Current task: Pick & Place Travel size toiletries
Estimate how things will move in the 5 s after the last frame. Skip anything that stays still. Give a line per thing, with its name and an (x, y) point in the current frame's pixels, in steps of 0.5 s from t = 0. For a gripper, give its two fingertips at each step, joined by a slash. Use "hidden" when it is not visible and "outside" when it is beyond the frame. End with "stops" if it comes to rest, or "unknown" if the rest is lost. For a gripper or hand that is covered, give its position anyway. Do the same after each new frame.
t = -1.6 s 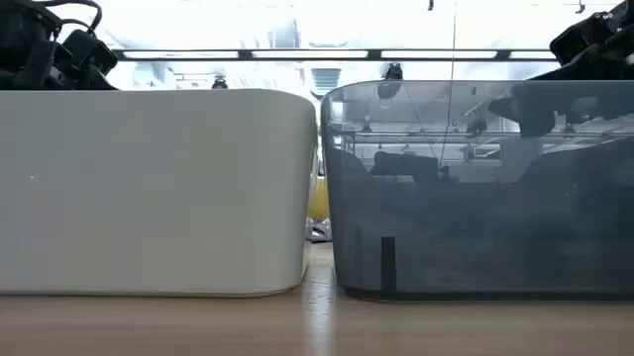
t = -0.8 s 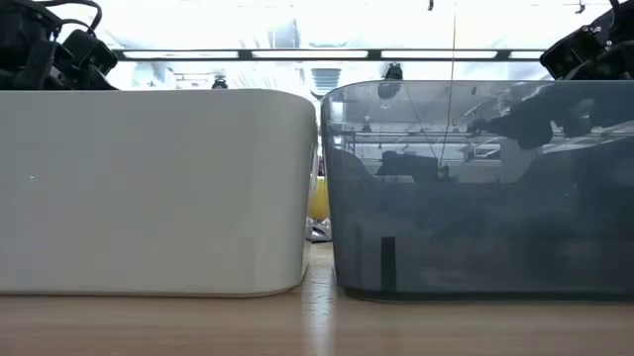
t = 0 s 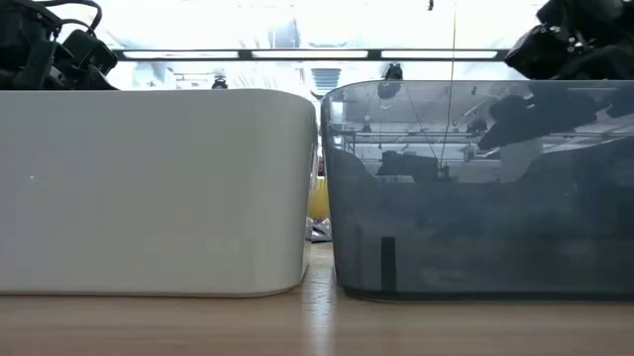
dark gray toiletry bottle: hidden hidden hidden hidden hidden (482, 169) (495, 134) (510, 108) (542, 98) (582, 84) (623, 72)
robot's right gripper: (502, 140)/(479, 146) (503, 169)/(467, 166) (498, 209)/(465, 199) (504, 243)/(477, 234) (486, 219)/(469, 214) (491, 178)/(478, 179) (497, 139)/(486, 146) (505, 110)/(491, 124) (556, 97)/(539, 123) outside/(609, 98) outside

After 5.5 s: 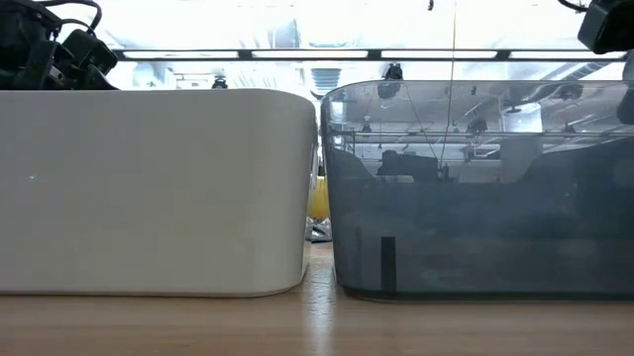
robot's right gripper: outside outside outside outside outside outside outside (605, 108)/(559, 128) (501, 112)/(483, 120) (433, 108)/(434, 114) (410, 118)/(413, 117)

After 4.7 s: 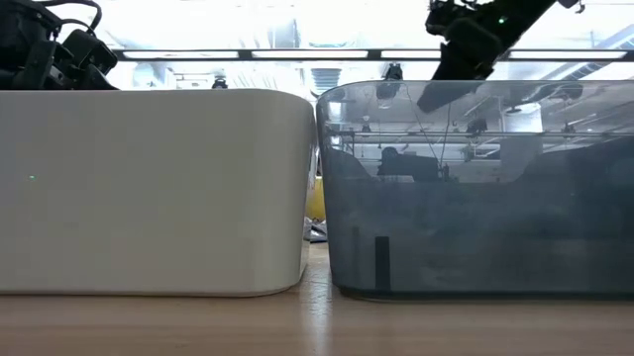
dark toiletry tube: hidden hidden hidden hidden hidden hidden hidden hidden (458, 139) (488, 121) (540, 97)
robot's right gripper: (420, 105)/(424, 110) (411, 139)/(410, 132) (432, 180)/(416, 173) (450, 208)/(424, 202) (455, 225)/(429, 218) (453, 235)/(436, 230) (452, 230)/(439, 226) (448, 193)/(436, 192) (463, 158)/(452, 162) (513, 134)/(499, 145) (579, 106)/(557, 122)

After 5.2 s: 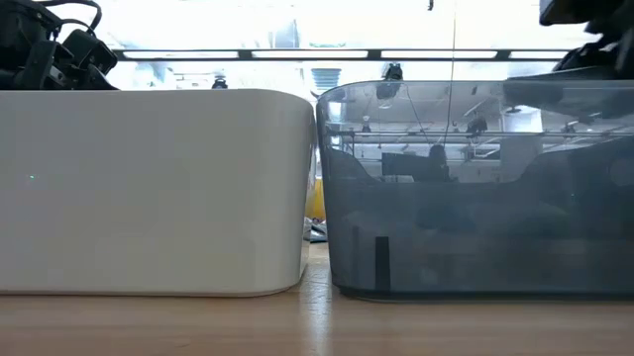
dark toiletry tube: (563, 92) (625, 79) hidden hidden hidden hidden hidden hidden hidden hidden hidden
robot's right gripper: (616, 101)/(586, 120) outside outside outside outside outside outside outside/(611, 127) (512, 116)/(497, 121) (457, 114)/(449, 118) (404, 112)/(414, 114)

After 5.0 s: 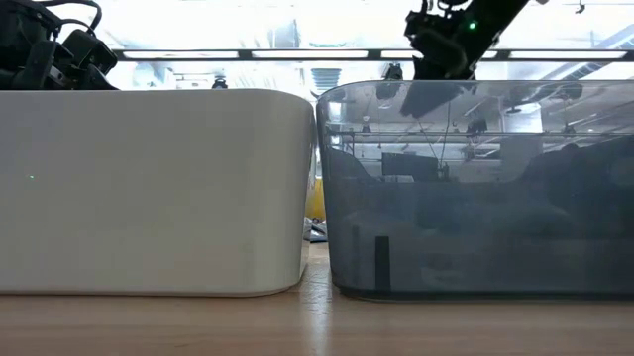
dark cylindrical toiletry bottle: hidden hidden hidden hidden hidden hidden hidden hidden (384, 149) (394, 120) (414, 108)
robot's right gripper: (404, 112)/(414, 114) (385, 101)/(398, 109) (347, 128)/(356, 133) (340, 156)/(343, 157) (364, 189)/(361, 186) (372, 218)/(368, 213) (373, 231)/(369, 226) (367, 202)/(365, 201) (377, 148)/(374, 152) (383, 119)/(381, 125) (405, 110)/(402, 118)

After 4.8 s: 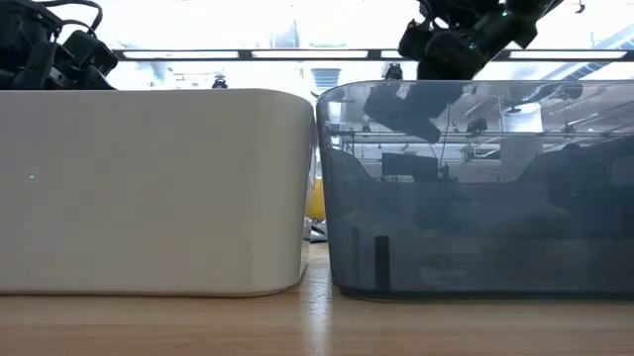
dark cylindrical toiletry bottle: (402, 113) (431, 102) (482, 90) (533, 78) (577, 70) (597, 78) (616, 86) (632, 98) (632, 121) (632, 129) hidden
robot's right gripper: (394, 117)/(392, 124) (423, 104)/(419, 113) (464, 108)/(459, 119) (536, 92)/(522, 109) (594, 69)/(567, 96) outside outside outside outside outside outside

